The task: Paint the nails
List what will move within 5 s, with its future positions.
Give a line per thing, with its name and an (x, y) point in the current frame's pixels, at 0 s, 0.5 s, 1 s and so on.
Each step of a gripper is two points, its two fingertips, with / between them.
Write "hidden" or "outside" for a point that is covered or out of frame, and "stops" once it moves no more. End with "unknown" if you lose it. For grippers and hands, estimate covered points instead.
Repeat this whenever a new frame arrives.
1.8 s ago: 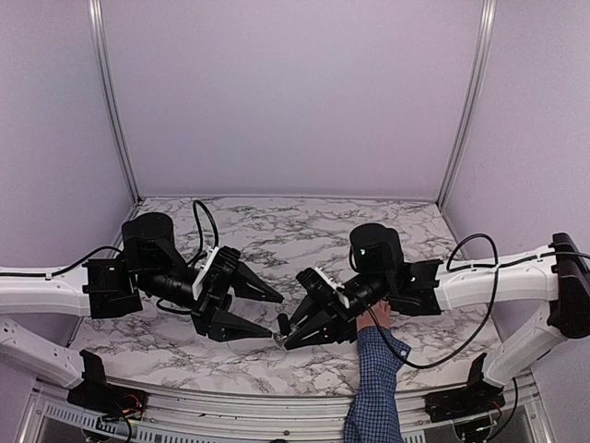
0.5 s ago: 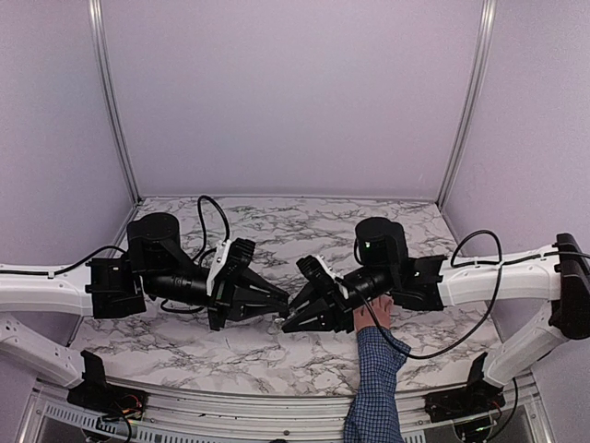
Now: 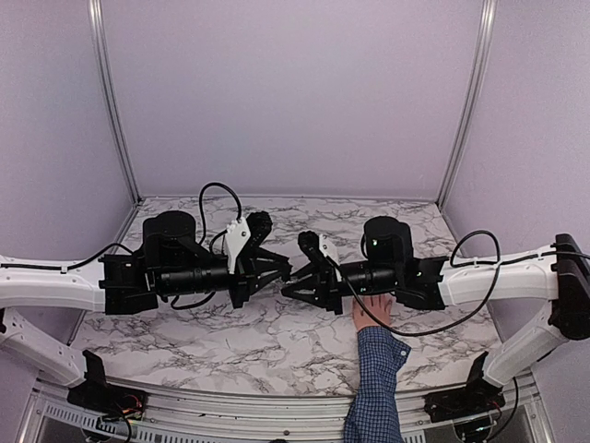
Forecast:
clear nail polish bottle: (286, 285) (288, 272) (289, 263) (290, 259) (286, 270) (282, 294) (282, 331) (282, 341) (281, 339) (281, 317) (281, 279)
black cap with brush: (286, 273) (285, 260) (285, 251) (285, 247) (282, 257) (282, 280) (284, 315) (284, 325) (285, 324) (286, 303) (282, 265)
robot's left gripper: (288, 264)/(290, 269) (284, 244)/(287, 247) (282, 240)/(286, 242) (278, 237)/(284, 239) (245, 212)/(273, 227) (248, 235)/(257, 274) (274, 284)/(266, 321) (296, 319)/(285, 344) (294, 324)/(291, 331) (293, 294)/(293, 301) (284, 253)/(287, 259)
robot's right gripper: (282, 292)/(283, 286) (284, 269)/(286, 264) (284, 263)/(287, 259) (282, 260)/(286, 256) (284, 265)/(287, 261) (279, 305)/(278, 299) (284, 339)/(280, 332) (284, 346)/(279, 339) (283, 347)/(278, 341) (278, 321)/(276, 314) (275, 280)/(276, 274)

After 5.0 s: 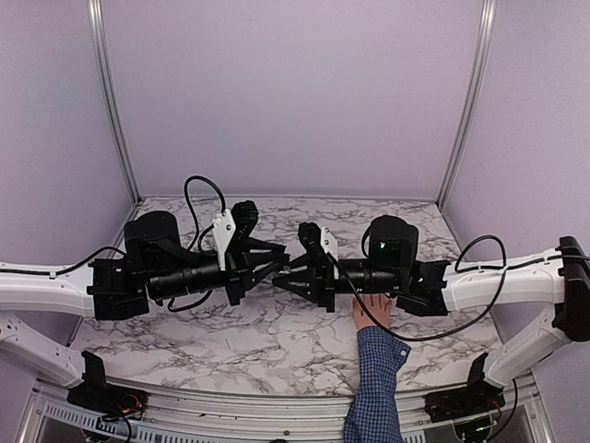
clear nail polish bottle: (281, 276) (282, 261) (288, 256) (287, 251) (291, 252) (283, 303) (284, 323) (284, 332) (284, 316) (289, 291) (293, 270)
black cap with brush: (281, 262) (278, 248) (280, 244) (280, 239) (289, 237) (283, 288) (283, 307) (283, 317) (284, 303) (286, 278) (289, 257)
robot's left gripper: (284, 251)/(287, 256) (278, 236)/(282, 239) (275, 231)/(280, 232) (257, 225)/(279, 229) (222, 211)/(255, 226) (256, 247)/(262, 294) (284, 295)/(277, 325) (288, 308)/(282, 326) (289, 299)/(288, 306) (287, 263)/(289, 268) (289, 242)/(293, 245)
robot's right gripper: (275, 278)/(276, 272) (275, 263)/(278, 258) (277, 256)/(281, 252) (278, 251)/(282, 247) (287, 255)/(291, 251) (283, 311)/(281, 305) (285, 338)/(281, 332) (285, 340)/(281, 334) (284, 324)/(281, 317) (283, 288)/(284, 282) (289, 266)/(292, 261)

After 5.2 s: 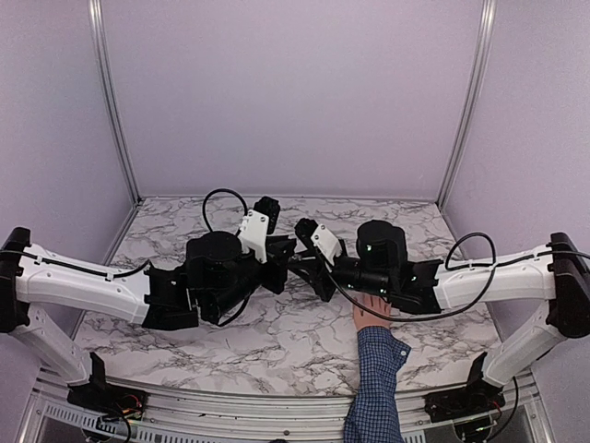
clear nail polish bottle: (294, 262) (296, 257) (298, 254) (300, 266) (302, 292) (297, 313) (295, 318) (295, 319) (294, 322) stops
black cap with brush: (289, 249) (289, 244) (291, 242) (295, 253) (294, 280) (286, 304) (283, 309) (283, 311) (282, 315) stops
robot's left gripper: (288, 240)/(293, 243) (281, 237)/(289, 238) (249, 217)/(283, 223) (199, 200)/(236, 205) (234, 258)/(253, 293) (267, 294)/(271, 325) (275, 305)/(277, 325) (279, 308)/(281, 323) (281, 313)/(283, 325) (283, 315)/(284, 320) (282, 315)/(283, 320)
robot's right gripper: (290, 263)/(293, 258) (288, 258)/(292, 254) (291, 254)/(295, 250) (298, 266)/(301, 261) (298, 300)/(299, 295) (291, 325)/(291, 319) (289, 326)/(290, 320) (289, 328)/(289, 322) (288, 331)/(288, 325) stops

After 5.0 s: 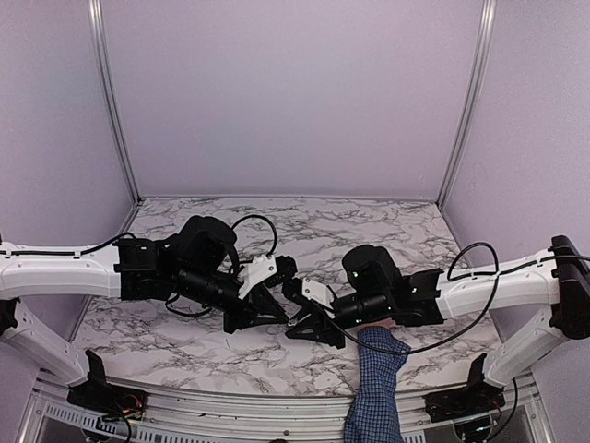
clear nail polish bottle: (294, 325) (294, 325) (294, 325) (294, 325) (294, 325) (294, 328) (294, 328) (295, 326) (296, 326) (296, 325) (308, 322)
black cap with brush: (280, 316) (280, 315) (279, 313) (279, 312) (278, 313) (278, 316) (277, 317) (277, 314) (276, 312) (276, 309) (273, 282)
robot's left gripper: (282, 315)/(283, 320) (282, 314)/(283, 319) (282, 313)/(283, 318) (281, 311)/(282, 316) (281, 314)/(282, 319) (280, 317)/(281, 322) (280, 316)/(280, 322) (279, 315)/(280, 320) (277, 310)/(278, 315) (276, 306)/(277, 311) (271, 280)/(273, 284)
robot's right gripper: (287, 334)/(288, 329) (288, 334)/(289, 328) (288, 334)/(289, 328) (289, 334)/(289, 328) (289, 334)/(290, 328) (289, 336)/(289, 330) (289, 336)/(290, 330) (289, 334)/(290, 329) (289, 335)/(290, 329) (290, 334)/(291, 328) (304, 331)/(305, 325)

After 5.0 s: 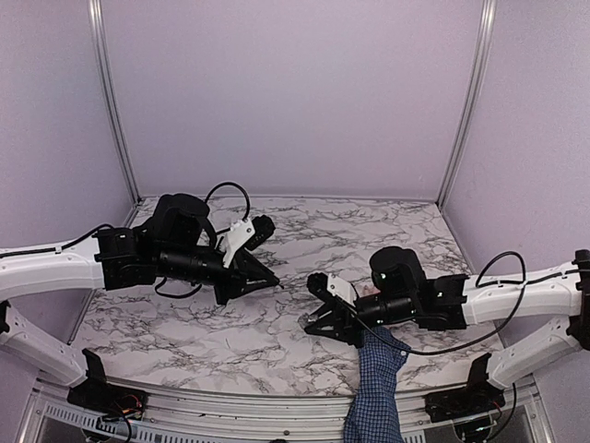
clear nail polish bottle: (309, 322) (345, 281) (373, 252) stops
black cap with brush: (273, 280) (299, 275) (320, 290) (322, 276) (324, 279) (333, 287) (338, 290) (340, 290) stops
robot's left gripper: (272, 277)/(274, 282) (300, 276)/(302, 280) (320, 288)/(321, 291) (321, 274)/(322, 277) (324, 277)/(324, 280) (330, 290)/(330, 293) (339, 293)/(339, 296) (340, 291)/(340, 294) stops
robot's right gripper: (307, 328)/(307, 323) (341, 281)/(343, 277) (369, 259)/(372, 255) (372, 261)/(375, 257) (376, 259)/(379, 255) (374, 263)/(376, 259) (374, 258)/(377, 254) stops

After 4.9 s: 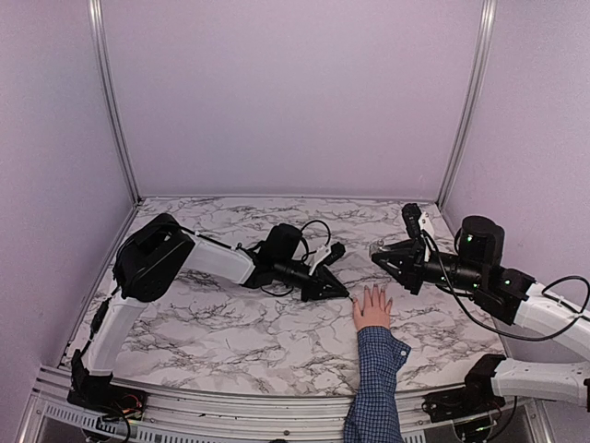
black cap with brush: (343, 293) (344, 291) (344, 290) (342, 288) (340, 281) (341, 279) (341, 290) (339, 291) (343, 288) stops
robot's left gripper: (343, 291)/(343, 294) (344, 289)/(345, 292) (345, 287)/(346, 290) (345, 286)/(346, 289) (337, 280)/(338, 283) (340, 277)/(342, 279) (343, 290)/(346, 292) (336, 291)/(339, 293) (344, 287)/(346, 288) stops

